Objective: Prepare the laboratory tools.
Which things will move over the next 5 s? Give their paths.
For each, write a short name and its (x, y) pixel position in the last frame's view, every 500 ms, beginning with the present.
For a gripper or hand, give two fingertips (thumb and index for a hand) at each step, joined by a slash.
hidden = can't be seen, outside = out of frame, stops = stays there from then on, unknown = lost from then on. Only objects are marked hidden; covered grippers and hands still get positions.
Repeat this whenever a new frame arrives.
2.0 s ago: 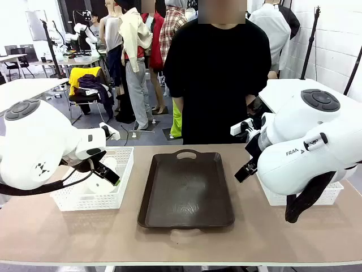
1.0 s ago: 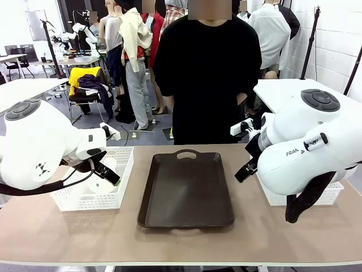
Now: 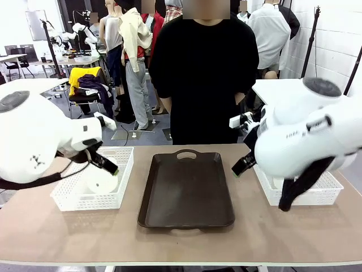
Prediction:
hand on the left: outside outside outside outside (176, 146)/(172, 153) (176, 148)/(172, 154) (180, 148)/(176, 155) (184, 148)/(180, 155) (184, 148)/(180, 155) (183, 149)/(179, 156) (182, 149)/(178, 156)
hand on the right: outside outside outside outside (239, 143)/(241, 149) (244, 132)/(249, 136) (260, 124)/(267, 131) (269, 121)/(279, 130) (269, 120)/(279, 130) (266, 120)/(276, 129) (264, 117)/(273, 131)
robot's left gripper: (117, 175)/(98, 164) (112, 141)/(94, 141) (90, 131)/(84, 141) (81, 116)/(90, 136) (84, 122)/(91, 142) (82, 118)/(88, 137) (85, 121)/(91, 141) stops
robot's right gripper: (255, 163)/(236, 175) (262, 134)/(244, 132) (279, 124)/(272, 102) (278, 136)/(277, 110) (276, 135)/(275, 110) (273, 135)/(272, 109) (274, 135)/(273, 109) (274, 135)/(273, 109) (274, 135)/(273, 109) (276, 133)/(274, 108) (292, 112)/(276, 97)

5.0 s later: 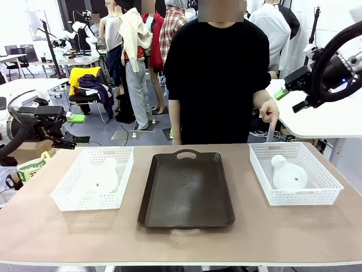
hand on the right: (264, 117)/(273, 131) (261, 116)/(269, 131) (260, 117)/(268, 131) (260, 117)/(267, 132) (260, 117)/(267, 133) (257, 119)/(263, 134) (248, 129)/(249, 140) (248, 145)/(252, 152) (248, 147)/(250, 154) stops
robot's right gripper: (292, 112)/(276, 97) (307, 119)/(281, 119) (310, 144)/(283, 144) (304, 155)/(279, 154) (299, 161)/(274, 160) (295, 163)/(271, 161) (293, 165)/(269, 163) (287, 168)/(275, 167) stops

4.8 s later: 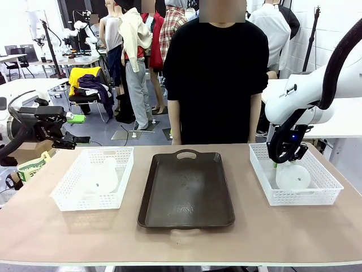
translucent white conical flask: (292, 173) (292, 173) (298, 165) (305, 157) (305, 159) (304, 159) (303, 158) (302, 158) (270, 164) (230, 172) (220, 175)
hand on the left: (182, 150)/(178, 156) (182, 149)/(178, 156) (183, 146)/(179, 153) (186, 141)/(183, 146) (186, 120)/(185, 128) (191, 133)/(186, 146) (190, 133)/(184, 145) (189, 133)/(182, 145) (177, 122)/(168, 122) (161, 109)/(150, 94) (164, 103)/(146, 79)
robot's right gripper: (289, 168)/(276, 167) (289, 168)/(276, 167) (290, 163)/(277, 162) (299, 148)/(284, 147) (299, 151)/(285, 150) (299, 150)/(284, 149) (298, 150)/(284, 149) (298, 149)/(284, 149) (263, 140)/(249, 140) (224, 160)/(210, 161) (209, 169)/(196, 170)

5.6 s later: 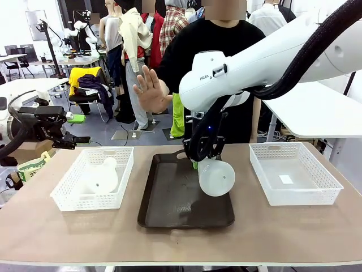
translucent white conical flask: (215, 176) (215, 176) (215, 176) (215, 176) (215, 176) (215, 176) (215, 176) (215, 175) (213, 171) (211, 167) (203, 156)
hand on the left: (171, 97)/(145, 66) (172, 103)/(147, 73) (167, 112)/(161, 86) (168, 113)/(161, 101) (169, 112)/(154, 121) (169, 124)/(154, 118) (171, 118)/(158, 137) (172, 126)/(159, 145) (175, 133)/(164, 147) (177, 140)/(170, 148) (174, 145)/(169, 152)
hand on the right: (249, 147)/(251, 154) (248, 147)/(250, 154) (248, 147)/(250, 154) (249, 147)/(251, 154) (249, 147)/(251, 154) (248, 147)/(250, 154) (247, 147)/(249, 154) (247, 147)/(249, 154) (245, 147)/(247, 154) (243, 147)/(246, 154) (241, 147)/(244, 154)
robot's right gripper: (209, 166)/(196, 168) (209, 167)/(196, 168) (209, 167)/(196, 168) (209, 167)/(196, 168) (209, 167)/(196, 168) (209, 167)/(196, 168) (209, 167)/(196, 168) (209, 167)/(196, 168) (209, 167)/(196, 168) (208, 164)/(195, 166) (190, 144)/(179, 146)

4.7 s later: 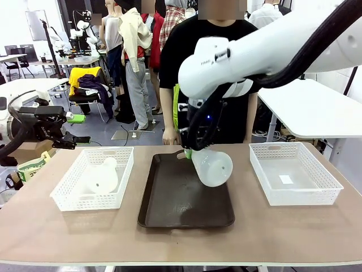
translucent white conical flask: (210, 165) (198, 150) (207, 146) (209, 145) (204, 146) (195, 148) (184, 150) (183, 151) (182, 154) (181, 158) (178, 160)
hand on the left: (178, 142)/(172, 149) (171, 147)/(167, 154) (175, 147)/(171, 154) (173, 147)/(169, 154) (169, 148)/(165, 155) (167, 148)/(162, 155) (165, 148)/(161, 155) stops
hand on the right: (243, 147)/(245, 154) (240, 147)/(243, 154) (240, 147)/(242, 154) (238, 147)/(241, 154) (235, 147)/(237, 154) (233, 147)/(235, 154) (232, 147)/(234, 154) (232, 147)/(234, 154) outside outside outside
robot's right gripper: (202, 156)/(190, 158) (181, 140)/(173, 142) (184, 134)/(184, 137) (186, 133)/(187, 136) (184, 134)/(185, 137) (168, 130)/(170, 134) (165, 131)/(168, 137) (172, 136)/(174, 142) (171, 136)/(172, 142) (170, 139)/(172, 146) (176, 136)/(180, 147)

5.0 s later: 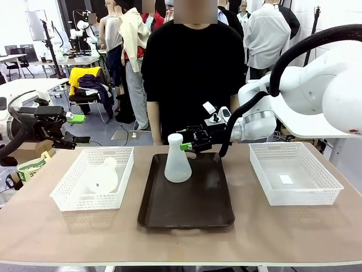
hand on the left: (163, 150)/(158, 156) (163, 150)/(159, 156) (165, 150)/(160, 156) (165, 150)/(161, 156) (164, 150)/(159, 156) (164, 150)/(159, 156) (165, 134)/(160, 141) (150, 123)/(143, 132) (133, 132)/(120, 143) (136, 131)/(123, 143) (136, 131)/(123, 143)
hand on the right: outside outside outside outside (230, 148)/(232, 155) (230, 148)/(232, 155) (236, 147)/(238, 154) (246, 147)/(248, 154) (249, 147)/(252, 154) stops
robot's left gripper: (85, 120)/(91, 140) (85, 120)/(91, 140) (85, 120)/(91, 140) (85, 120)/(91, 140) (85, 120)/(91, 140) (85, 120)/(91, 140) (84, 120)/(91, 140) (84, 120)/(91, 140) (84, 120)/(91, 140) (84, 120)/(91, 140) (95, 119)/(89, 133)
robot's right gripper: (176, 136)/(180, 147) (181, 134)/(184, 146) (181, 136)/(184, 147) (181, 136)/(184, 147) (196, 126)/(197, 138) (225, 107)/(223, 120) (243, 106)/(238, 118) stops

